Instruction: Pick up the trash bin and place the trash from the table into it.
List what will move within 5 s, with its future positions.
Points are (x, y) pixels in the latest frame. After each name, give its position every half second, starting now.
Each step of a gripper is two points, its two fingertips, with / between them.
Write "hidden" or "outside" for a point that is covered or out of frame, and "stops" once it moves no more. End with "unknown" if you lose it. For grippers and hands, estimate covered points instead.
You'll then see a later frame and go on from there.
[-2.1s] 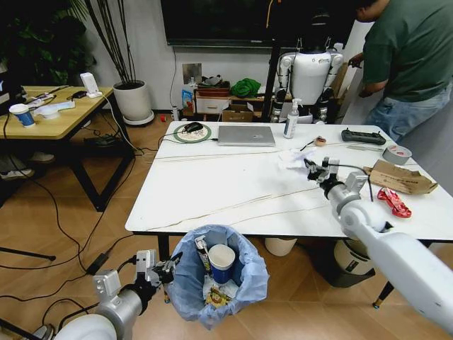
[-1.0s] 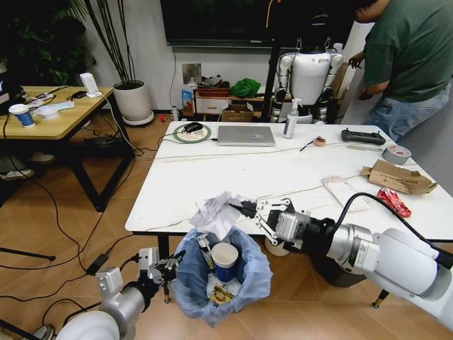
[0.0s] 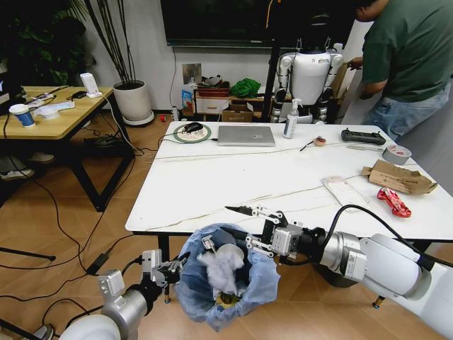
trash bin with blue liner: (226, 276) (218, 278) (214, 286) (217, 289) (218, 291) (219, 291) (221, 290) (221, 290) (216, 294) (208, 295) (204, 295)
crumpled white paper: (221, 268) (202, 292) (199, 300) (201, 304) (200, 307) (202, 307) (204, 306) (204, 307) (198, 312) (191, 314) (187, 314)
clear plastic package: (345, 193) (345, 193) (345, 193) (343, 194) (334, 194) (318, 195) (300, 194) (285, 194) (280, 195) stops
crushed red can: (394, 203) (393, 202) (392, 202) (390, 202) (380, 203) (363, 203) (344, 203) (327, 202) (322, 203) stops
flattened brown cardboard box: (400, 178) (399, 178) (398, 178) (396, 178) (387, 178) (372, 178) (353, 178) (338, 178) (334, 178) stops
robot's left gripper: (187, 254)/(187, 254) (179, 255)/(179, 255) (177, 272)/(177, 272) (177, 273)/(177, 272) (180, 273)/(180, 273) (181, 273)/(181, 273) (182, 273)/(182, 273) (182, 274)/(182, 274) (177, 276)/(177, 276) (167, 279)/(167, 279) (165, 280)/(165, 280)
robot's right gripper: (230, 212)/(226, 228) (290, 146)/(269, 167) (396, 201)/(364, 207) (373, 243)/(345, 247) (369, 243)/(341, 248) (367, 241)/(339, 246) (368, 242)/(340, 246) (369, 242)/(342, 246) (345, 210)/(316, 227) (314, 193)/(291, 213) (299, 183)/(279, 201)

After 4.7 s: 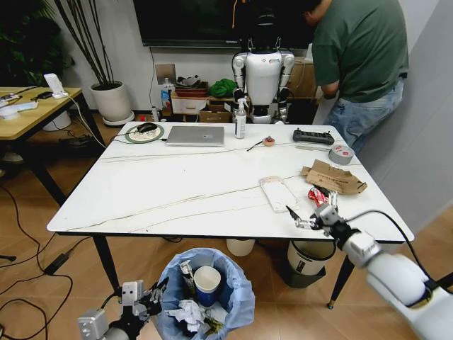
crumpled white paper: (188, 314) (187, 314) (187, 314) (185, 312) (185, 311) (184, 310) (183, 310) (184, 310) (185, 310) (189, 308) (193, 305)
clear plastic package: (279, 194) (279, 194) (279, 194) (279, 194) (279, 194) (279, 194) (279, 192) (279, 190) (275, 184) (249, 181) (217, 203)
robot's left gripper: (166, 280)/(166, 280) (165, 280)/(165, 280) (164, 279)/(164, 279) (162, 276)/(162, 276) (162, 276)/(162, 276) (161, 275)/(161, 275) (160, 275)/(160, 275) (160, 274)/(160, 274) (161, 275)/(161, 275) (167, 273)/(168, 273) (170, 270)/(170, 270)
robot's right gripper: (311, 187)/(289, 206) (292, 188)/(273, 207) (299, 189)/(281, 207) (296, 189)/(278, 206) (296, 188)/(279, 205) (296, 186)/(279, 202) (290, 189)/(280, 200) (286, 196)/(285, 197) (285, 196)/(285, 196) (278, 177)/(278, 177) (240, 208)/(240, 209)

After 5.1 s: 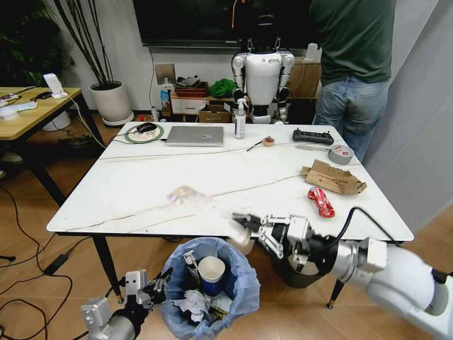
clear plastic package: (210, 214) (193, 251) (187, 259) (186, 266) (202, 274) (209, 282) stops
crushed red can: (321, 202) (321, 202) (321, 202) (321, 202) (321, 202) (321, 202) (321, 202) (321, 202) (320, 202) (318, 201) (301, 197)
robot's right gripper: (237, 219)/(237, 219) (222, 255)/(222, 255) (211, 263)/(211, 263) (210, 268)/(210, 268) (215, 258)/(209, 278) (273, 181)/(251, 198) (319, 189)/(296, 196) (327, 198)/(305, 204) (326, 200)/(312, 203) (319, 200)/(314, 201) (311, 195)/(308, 196)

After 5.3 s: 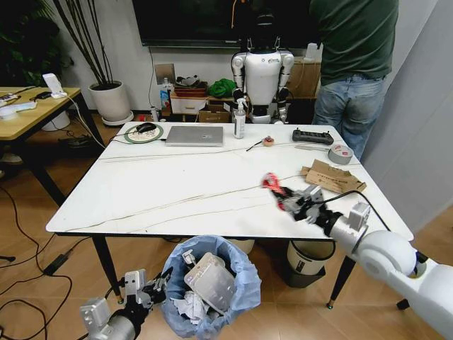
trash bin with blue liner: (210, 286) (217, 287) (224, 288) (226, 285) (226, 284) (223, 284) (220, 283) stops
crumpled white paper: (191, 306) (197, 306) (204, 306) (207, 302) (207, 302) (203, 303) (200, 304) stops
clear plastic package: (210, 282) (217, 283) (224, 283) (227, 282) (227, 281) (223, 279) (220, 278) stops
crushed red can: (277, 191) (253, 215) (229, 238) (225, 246) (222, 259) (219, 276) (217, 293) (215, 299) stops
robot's left gripper: (170, 269)/(170, 269) (176, 271)/(176, 271) (185, 268)/(186, 268) (190, 261)/(190, 261) (188, 266)/(188, 266) (184, 268)/(184, 268) (179, 267)/(179, 267) stops
robot's right gripper: (275, 190)/(272, 192) (229, 227)/(227, 233) (229, 235)/(226, 241) (227, 240)/(225, 246) (220, 248)/(217, 259) (247, 202)/(232, 228) (327, 173)/(303, 181) (354, 177)/(330, 180) (357, 179)/(334, 181) (359, 181)/(336, 183) (353, 183)/(341, 185)

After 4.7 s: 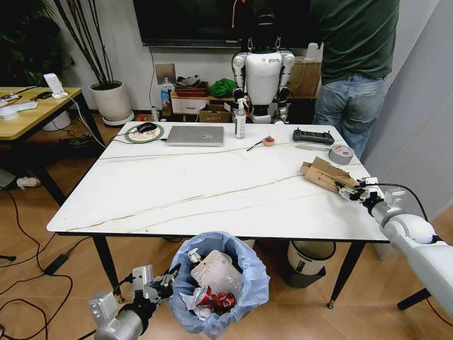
trash bin with blue liner: (218, 283) (218, 281) (219, 281) (220, 281) (222, 281) (224, 282) (227, 285) (228, 286) (225, 287) (222, 287) (218, 286)
crushed red can: (214, 298) (215, 297) (216, 296) (218, 297) (219, 298) (221, 299) (223, 302) (224, 307) (221, 311) (218, 312) (215, 310)
flattened brown cardboard box: (331, 176) (333, 172) (319, 154) (280, 152) (222, 201) (175, 242) (176, 252) (186, 262) (203, 269) stops
robot's left gripper: (178, 266)/(178, 266) (178, 265)/(178, 265) (179, 264)/(179, 264) (181, 270)/(181, 270) (181, 265)/(182, 265) (184, 264)/(184, 264) (187, 267)/(187, 267) (187, 269)/(187, 269) (185, 270)/(185, 270) (179, 270)/(179, 270) (176, 264)/(176, 264)
robot's right gripper: (356, 181)/(338, 183) (350, 185)/(344, 186) (340, 176)/(339, 176) (277, 165)/(276, 165) (214, 223)/(214, 223) (207, 256)/(207, 257) (208, 261)/(208, 261) (211, 261)/(207, 275) (219, 246)/(210, 281) (270, 166)/(249, 183) (356, 168)/(332, 175)

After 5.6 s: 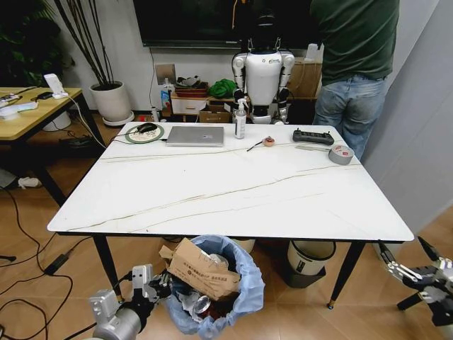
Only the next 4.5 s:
trash bin with blue liner: (214, 285) (206, 287) (198, 287) (195, 284) (201, 286) stops
crumpled white paper: (191, 304) (183, 304) (176, 303) (173, 300) (180, 306) stops
clear plastic package: (213, 274) (205, 275) (198, 275) (195, 273) (201, 275) stops
crushed red can: (211, 307) (204, 308) (198, 308) (197, 304) (203, 305) stops
flattened brown cardboard box: (200, 269) (194, 271) (188, 271) (185, 268) (190, 271) stops
robot's left gripper: (175, 265)/(175, 265) (170, 268)/(170, 268) (159, 269)/(159, 269) (157, 265)/(158, 265) (162, 271)/(162, 271) (164, 275)/(165, 275) stops

